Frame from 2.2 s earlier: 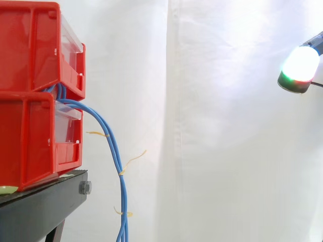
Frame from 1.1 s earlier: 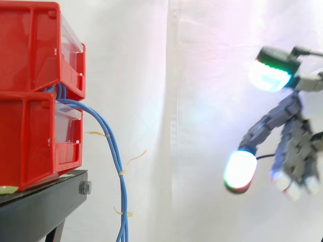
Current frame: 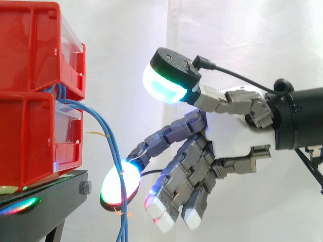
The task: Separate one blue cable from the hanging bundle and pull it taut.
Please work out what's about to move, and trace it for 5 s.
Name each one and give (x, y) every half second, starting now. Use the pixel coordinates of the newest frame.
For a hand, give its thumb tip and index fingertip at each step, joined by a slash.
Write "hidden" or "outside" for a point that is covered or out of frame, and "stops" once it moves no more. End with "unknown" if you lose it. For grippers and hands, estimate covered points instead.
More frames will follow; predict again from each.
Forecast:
blue cable: (117, 153) (119, 153) (127, 152) (132, 151) (137, 150) (142, 149) (145, 145) (148, 142) (149, 139) (146, 141) (143, 143)
blue cable: (117, 159) (120, 159) (130, 160) (135, 160) (140, 160) (146, 159) (151, 156) (155, 153) (159, 150) (157, 151) (156, 152)
blue cable with yellow ties: (119, 168) (123, 169) (133, 169) (138, 169) (143, 169) (148, 169) (155, 169) (161, 168) (166, 168) (169, 168) (171, 169)
five-fingered robot hand: (146, 80)/(111, 200) (143, 64)/(94, 192) (143, 62)/(100, 188) (142, 51)/(100, 178) (140, 41)/(101, 169) (139, 31)/(101, 160) (138, 54)/(111, 161) (136, 76)/(120, 161) (136, 98)/(129, 162) (139, 117)/(134, 167) (143, 136)/(140, 172)

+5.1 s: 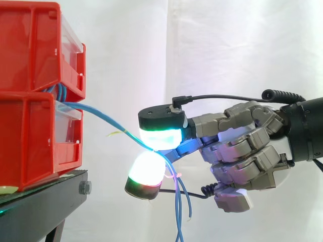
blue cable: (143, 144) (144, 128) (150, 116) (159, 101) (164, 88) (165, 83) (163, 87) (162, 93) (161, 89) (160, 87) (160, 85)
blue cable: (155, 152) (156, 135) (162, 121) (170, 104) (176, 89) (177, 84) (175, 89) (174, 94) (174, 92) (173, 89) (172, 87)
blue cable with yellow ties: (171, 169) (174, 153) (182, 137) (193, 114) (200, 95) (201, 90) (199, 94) (197, 99) (196, 98) (194, 96) (192, 93)
five-fingered robot hand: (143, 139)/(140, 172) (142, 122)/(141, 153) (150, 110)/(153, 142) (165, 96)/(171, 128) (177, 83)/(183, 115) (180, 79)/(184, 111) (181, 85)/(185, 115) (183, 94)/(186, 121) (187, 98)/(186, 121) (185, 94)/(185, 118) (183, 90)/(184, 116)

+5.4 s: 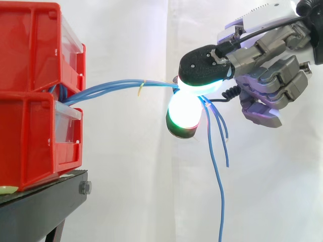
blue cable: (159, 84) (158, 82) (156, 79) (153, 75) (150, 72) (148, 69) (147, 59) (149, 47) (150, 48) (150, 49) (152, 51)
blue cable: (172, 86) (171, 84) (168, 81) (165, 76) (162, 73) (160, 70) (164, 58) (171, 45) (172, 47) (172, 48) (172, 50)
blue cable with yellow ties: (190, 91) (190, 89) (188, 87) (187, 83) (186, 80) (185, 76) (186, 68) (187, 57) (190, 57) (189, 58) (184, 92)
five-fingered robot hand: (181, 86)/(184, 113) (173, 66)/(182, 112) (175, 80)/(179, 108) (173, 79)/(175, 102) (168, 73)/(172, 98) (163, 66)/(169, 94) (162, 54)/(165, 82) (163, 39)/(163, 68) (163, 26)/(167, 69) (160, 20)/(167, 71) (164, 31)/(168, 73)

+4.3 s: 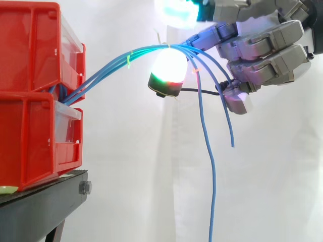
blue cable: (150, 48) (150, 50) (154, 52) (154, 52) (154, 54) (156, 54) stops
blue cable: (172, 47) (173, 50) (172, 50) (172, 50) (170, 52) (171, 53) (172, 53) (170, 57) (168, 63) (168, 66) (166, 66)
blue cable with yellow ties: (189, 56) (189, 60) (176, 141) (118, 157) (108, 159) stops
five-fingered robot hand: (159, 9)/(168, 70) (161, 35)/(167, 72) (168, 25)/(170, 74) (161, 29)/(169, 75) (163, 41)/(169, 76) (166, 11)/(171, 78) (164, 17)/(170, 78) (164, 46)/(168, 79) (168, 39)/(169, 80) (168, 7)/(170, 81) (164, 27)/(169, 81)

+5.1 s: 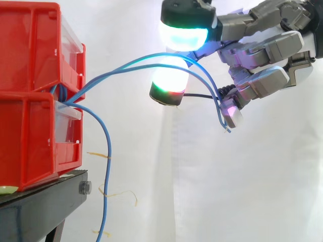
blue cable: (157, 55) (157, 55) (156, 56) (156, 56) (155, 53) (156, 55) (156, 58) (156, 59) (156, 59) (158, 61) (168, 106)
blue cable: (166, 66) (161, 84) (142, 161) (142, 164) (118, 156) (118, 156) (127, 159) (123, 158) stops
five-fingered robot hand: (163, 33)/(169, 81) (169, 53)/(168, 81) (167, 50)/(168, 82) (162, 12)/(167, 81) (159, 31)/(166, 79) (164, 49)/(166, 81) (159, 15)/(169, 83) (161, 48)/(168, 82) (162, 49)/(169, 82) (163, 52)/(170, 84) (181, 101)/(189, 131)

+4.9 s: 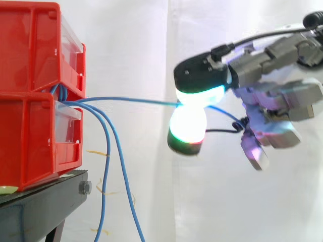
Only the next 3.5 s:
blue cable: (167, 103) (174, 116) (182, 131) (181, 125) (180, 119) (180, 116) (180, 116) (171, 94)
five-fingered robot hand: (180, 98)/(187, 128) (188, 112)/(196, 144) (207, 132)/(215, 163) (209, 124)/(216, 156) (211, 117)/(217, 149) (211, 113)/(218, 145) (211, 113)/(218, 144) (199, 94)/(203, 126)

